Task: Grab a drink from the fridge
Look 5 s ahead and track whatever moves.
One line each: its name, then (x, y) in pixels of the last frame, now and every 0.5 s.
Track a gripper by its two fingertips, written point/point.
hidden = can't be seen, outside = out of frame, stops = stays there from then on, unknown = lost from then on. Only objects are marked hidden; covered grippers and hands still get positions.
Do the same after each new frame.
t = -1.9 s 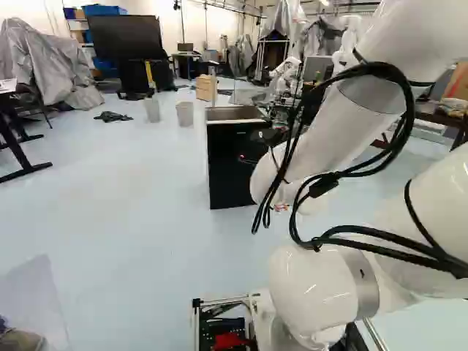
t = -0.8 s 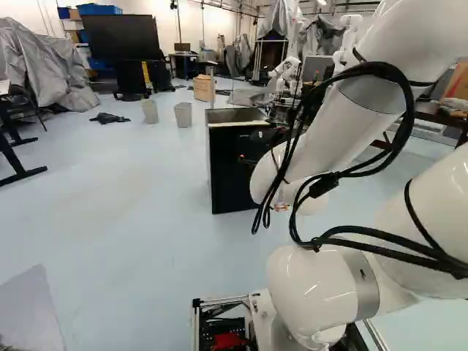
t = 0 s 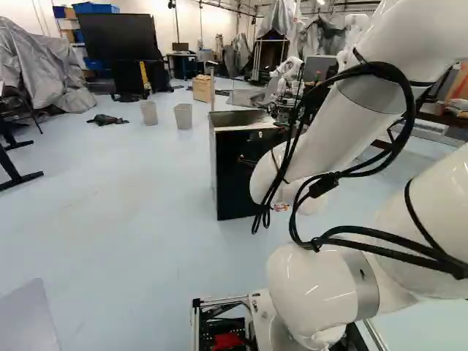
black mini fridge door: (248, 174) (253, 178) (258, 182) (263, 186) (268, 188) (271, 189) (276, 189) stops
robot's right gripper: (242, 157)/(274, 156) (242, 157)/(274, 156) (242, 157)/(274, 156) (242, 157)/(274, 156) (242, 157)/(274, 156) (242, 157)/(274, 156) (242, 157)/(274, 156) (240, 157)/(272, 156) (237, 153)/(269, 155) (236, 153)/(267, 157) (235, 156)/(266, 162)

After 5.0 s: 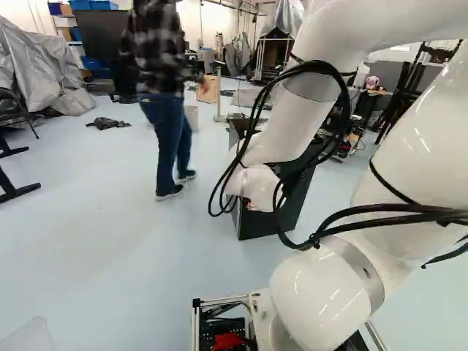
robot's right gripper: (235, 156)/(266, 162) (235, 153)/(266, 161) (233, 150)/(264, 158) (232, 150)/(261, 159) (232, 150)/(259, 160) (235, 145)/(259, 157) (237, 143)/(259, 156) (240, 145)/(262, 158) (243, 146)/(264, 160) stops

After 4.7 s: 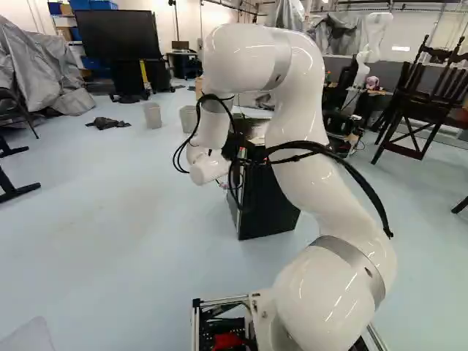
black mini fridge door: (276, 189) (276, 189) (276, 189) (276, 190) (277, 191) (278, 194) (278, 195) (278, 195) (279, 196) (280, 197) (282, 199)
robot's right gripper: (244, 147)/(266, 159) (245, 148)/(267, 159) (247, 148)/(269, 160) (248, 148)/(269, 161) (249, 149)/(270, 162) (250, 151)/(272, 164) (252, 152)/(274, 165) (255, 154)/(277, 167) (258, 155)/(280, 169) (262, 157)/(284, 172) (266, 161)/(288, 176)

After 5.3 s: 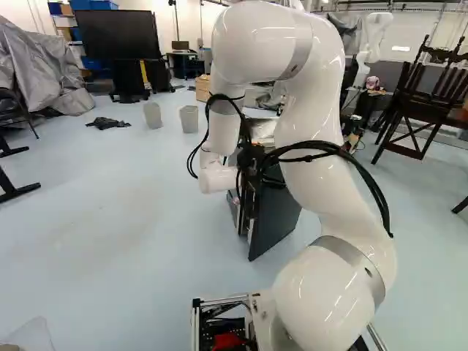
black mini fridge door: (283, 200) (287, 204) (292, 207) (297, 210) (303, 212) (311, 214) (319, 216) (322, 216) stops
robot's right gripper: (269, 164)/(291, 180) (275, 169)/(298, 186) (283, 175)/(307, 193) (292, 181)/(317, 200) (303, 188)/(329, 209) (315, 193)/(340, 217) (327, 196)/(347, 223) (338, 199)/(352, 228) (349, 203)/(358, 233) (345, 203)/(357, 233) (338, 198)/(357, 227)

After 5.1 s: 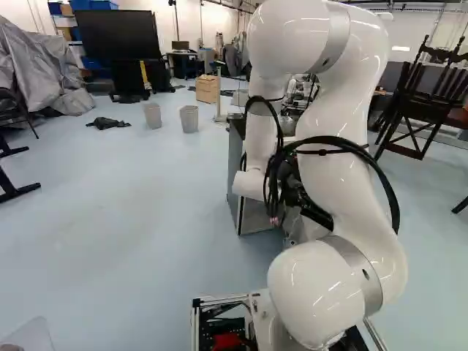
black mini fridge door: (325, 216) (325, 216) (327, 216) (332, 215) (338, 214) (343, 213) (347, 211) stops
robot's right gripper: (339, 196)/(357, 225) (340, 187)/(353, 215) (344, 182)/(349, 209) (348, 179)/(347, 204) (353, 176)/(349, 201) (360, 173)/(352, 196) (365, 170)/(355, 192) (366, 169)/(359, 193) (362, 161)/(368, 186) (353, 153)/(370, 177) (340, 147)/(366, 168)

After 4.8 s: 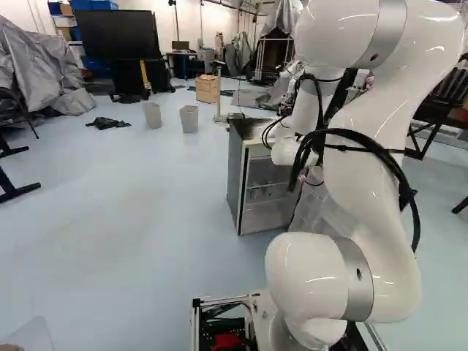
robot's right gripper: (344, 149)/(367, 170) (332, 145)/(361, 162) (318, 143)/(351, 156) (298, 147)/(329, 155) (280, 153)/(309, 157) (274, 160)/(302, 161) (282, 165)/(312, 167) (289, 169)/(320, 173) (297, 170)/(330, 176) (306, 171)/(339, 180) (315, 172)/(348, 184)

